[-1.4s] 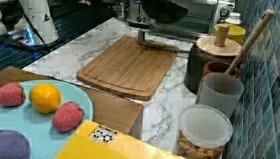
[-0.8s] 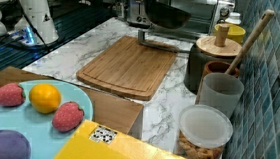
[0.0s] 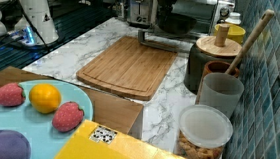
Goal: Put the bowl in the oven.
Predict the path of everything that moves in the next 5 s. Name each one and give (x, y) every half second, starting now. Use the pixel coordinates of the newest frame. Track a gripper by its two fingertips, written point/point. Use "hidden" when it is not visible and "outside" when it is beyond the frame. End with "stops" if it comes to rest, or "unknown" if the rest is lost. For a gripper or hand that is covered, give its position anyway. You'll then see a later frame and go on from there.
black bowl: (177, 24) (175, 25) (176, 23) (182, 17) (186, 16) (188, 16) (186, 17) (184, 18) stops
robot gripper: (162, 20)/(165, 18) (162, 21)/(165, 19) (164, 19)/(167, 18) (170, 14)/(173, 13) (175, 14)/(178, 13) (177, 14)/(181, 13) (175, 14)/(183, 11) (172, 13)/(184, 10) outside outside outside

